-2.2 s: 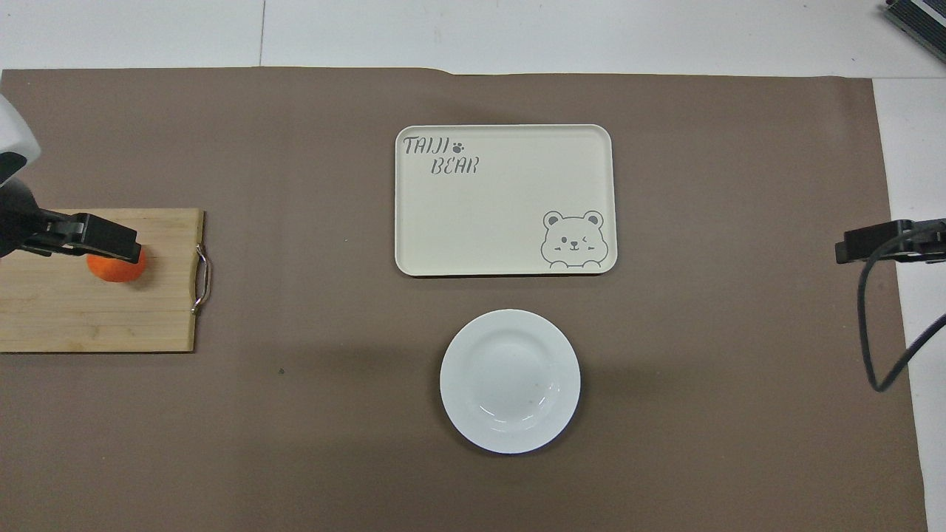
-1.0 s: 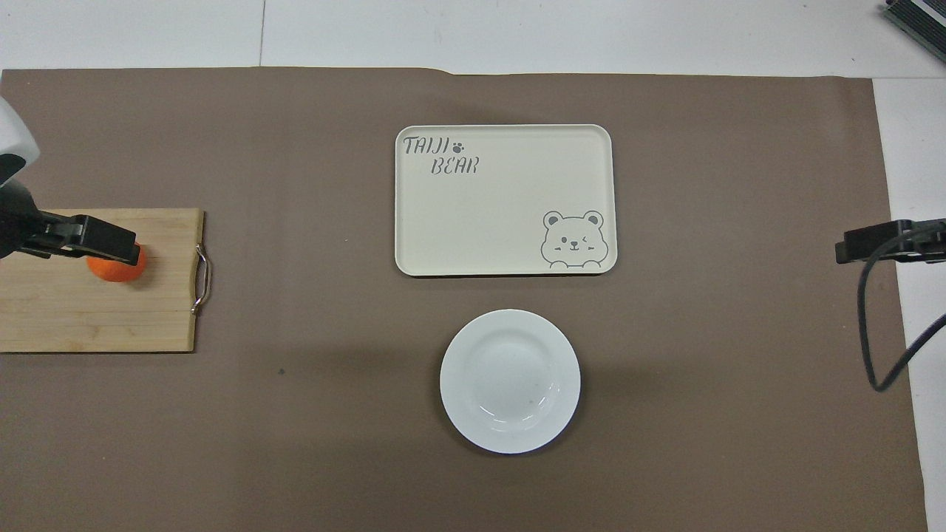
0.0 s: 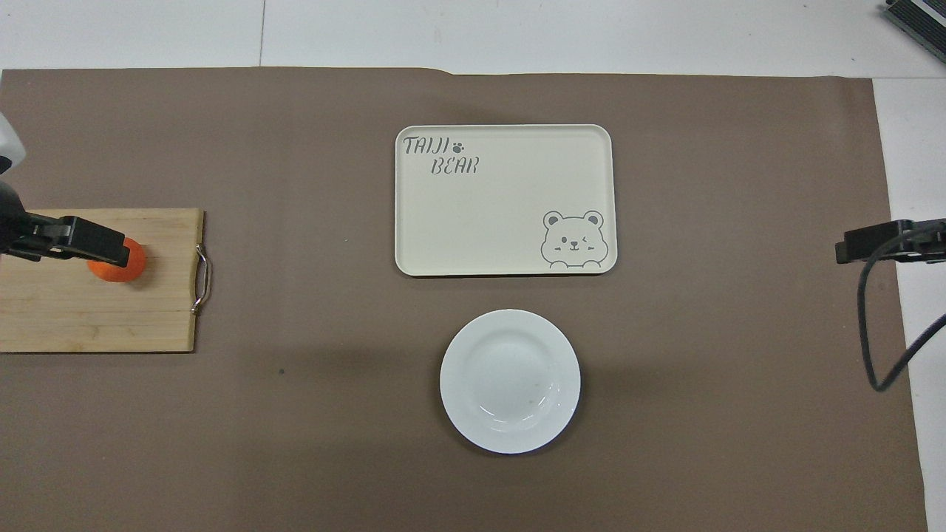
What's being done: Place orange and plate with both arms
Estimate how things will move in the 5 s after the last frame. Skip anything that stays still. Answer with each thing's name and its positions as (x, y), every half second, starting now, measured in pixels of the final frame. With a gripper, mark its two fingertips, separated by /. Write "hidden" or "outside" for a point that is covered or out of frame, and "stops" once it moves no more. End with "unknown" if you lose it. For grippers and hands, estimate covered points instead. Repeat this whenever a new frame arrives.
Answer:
orange: (117, 259) (117, 259) (117, 259) (117, 259) (117, 259) (117, 259) (115, 258) (104, 252) (91, 243) (63, 229) (58, 229)
robot's left gripper: (117, 255)/(35, 250) (75, 262)/outside (48, 261)/outside (61, 256)/outside (102, 251)/(43, 244) (133, 265)/(79, 259) (142, 275)/(95, 270) (126, 268)/(89, 265) (122, 265)/(85, 262) (93, 249)/(52, 245) (95, 253)/(49, 250)

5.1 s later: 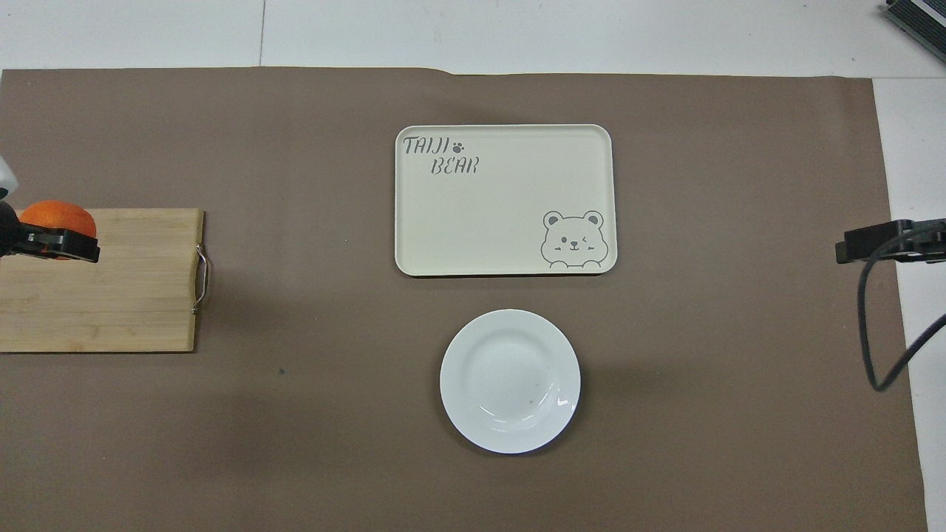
orange: (58, 229) (176, 231) (295, 260) (345, 276) hidden hidden (508, 368) stops
robot's left gripper: (106, 253)/(60, 251) (217, 253)/(171, 253) (327, 274)/(280, 279) (423, 314)/(377, 321) (491, 346)/(449, 352) (522, 367)/(483, 373) (533, 372)/(481, 380) (485, 336)/(426, 348) (398, 284)/(334, 293) (275, 259)/(208, 259) (183, 245)/(112, 243)

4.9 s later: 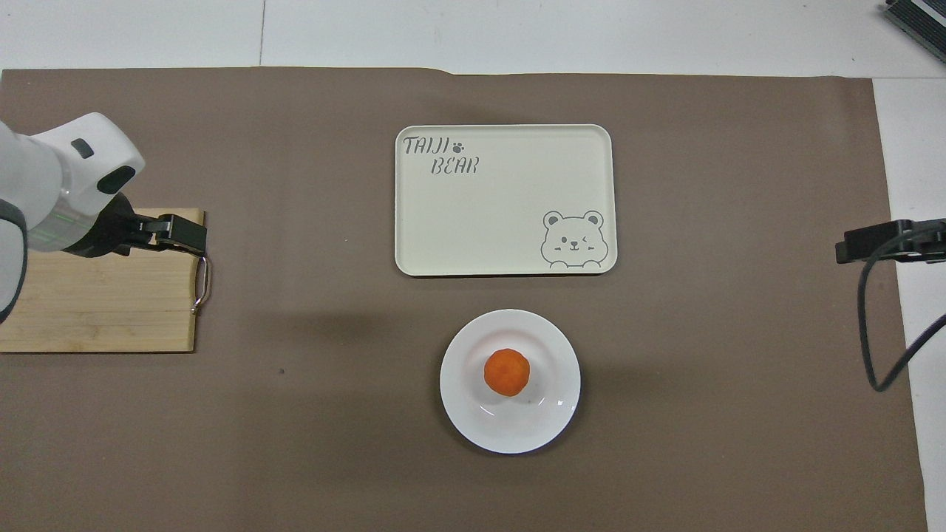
robot's left gripper: (196, 246)/(126, 245) (123, 251)/(43, 246) (105, 248)/(24, 243) (105, 248)/(24, 243) (105, 248)/(24, 243) (105, 248)/(24, 243) (100, 243)/(18, 238) (84, 237)/outside stops
robot's right gripper: (928, 253)/(844, 253) (928, 253)/(844, 253) (928, 253)/(844, 253) (928, 253)/(844, 253) (928, 253)/(844, 253) (928, 253)/(844, 253) (928, 253)/(844, 253) (928, 253)/(844, 253) (904, 249)/(824, 252) (804, 267)/(746, 268) (687, 279)/(646, 288)

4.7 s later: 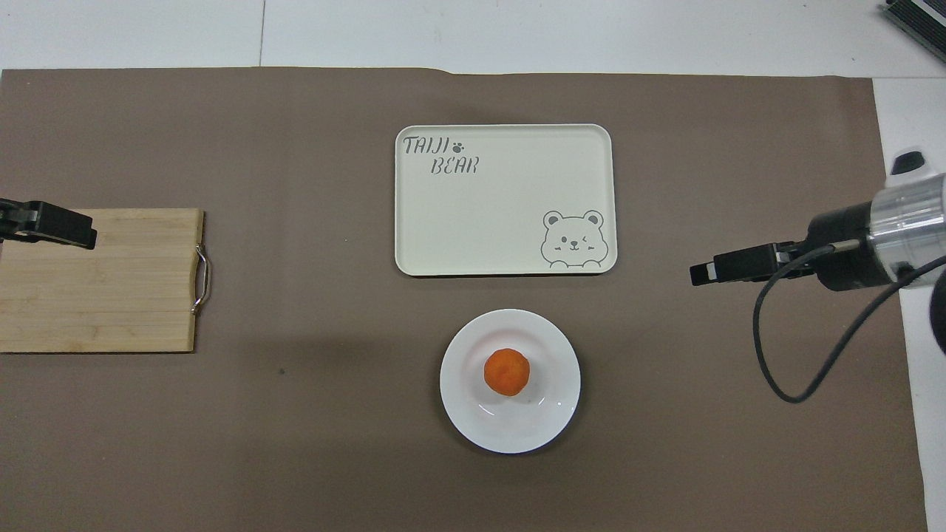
orange: (507, 371) (507, 371) (507, 371) (507, 371) (507, 371) (507, 371) (507, 371) (504, 371) (500, 370) (494, 367) (488, 319)
white round plate: (510, 381) (510, 381) (510, 381) (510, 381) (510, 381) (510, 381) (510, 381) (509, 381) (504, 381) (501, 375) (494, 327)
robot's right gripper: (751, 273)/(703, 275) (644, 290)/(606, 300) (584, 325)/(560, 329) (578, 350)/(556, 354) (580, 375)/(559, 380) (580, 386)/(559, 391) (571, 388)/(553, 391) (570, 383)/(554, 386) (559, 381)/(558, 381) (551, 367)/(550, 367) (547, 335)/(547, 335)

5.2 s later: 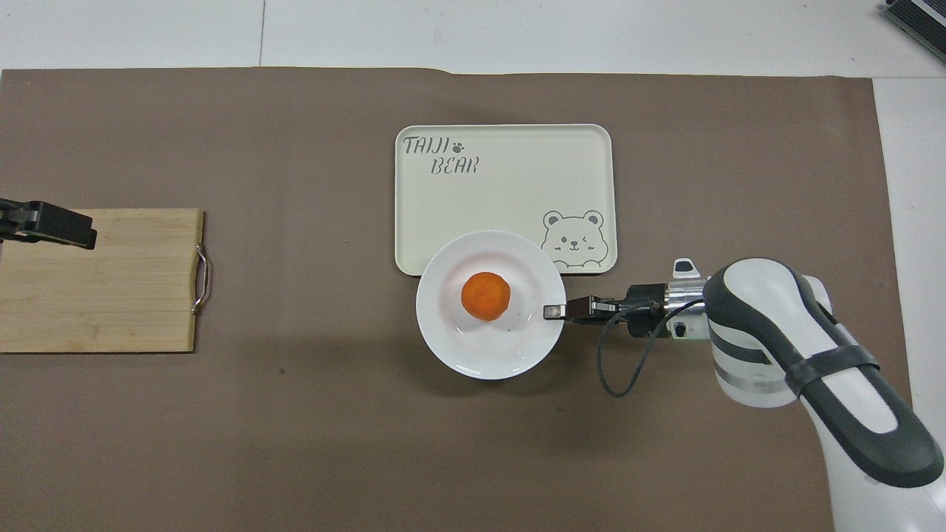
orange: (485, 296) (494, 205) (498, 178) (497, 171) (499, 189) stops
white round plate: (491, 304) (499, 220) (502, 193) (502, 186) (505, 201) stops
robot's right gripper: (547, 307)/(546, 307) (555, 229)/(554, 228) (558, 197)/(558, 196) (544, 209)/(543, 208) (555, 216)/(554, 215) (570, 224)/(556, 214) (620, 205)/(584, 200) (691, 180)/(642, 191) (780, 208)/(724, 216) (852, 221)/(786, 231) (905, 230)/(830, 234)

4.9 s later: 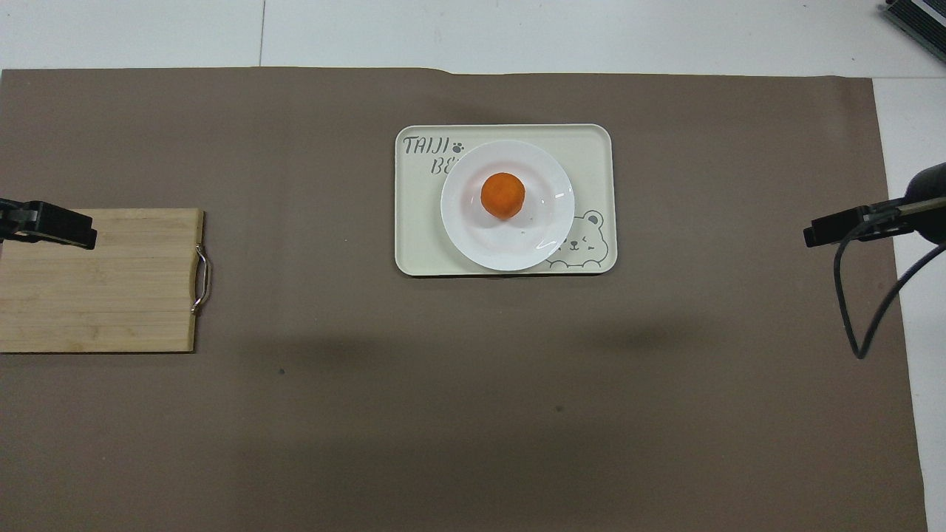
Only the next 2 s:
robot's right gripper: (898, 228)/(824, 236) (927, 251)/(848, 250) (937, 257)/(855, 256) outside/(864, 258) outside/(867, 259)

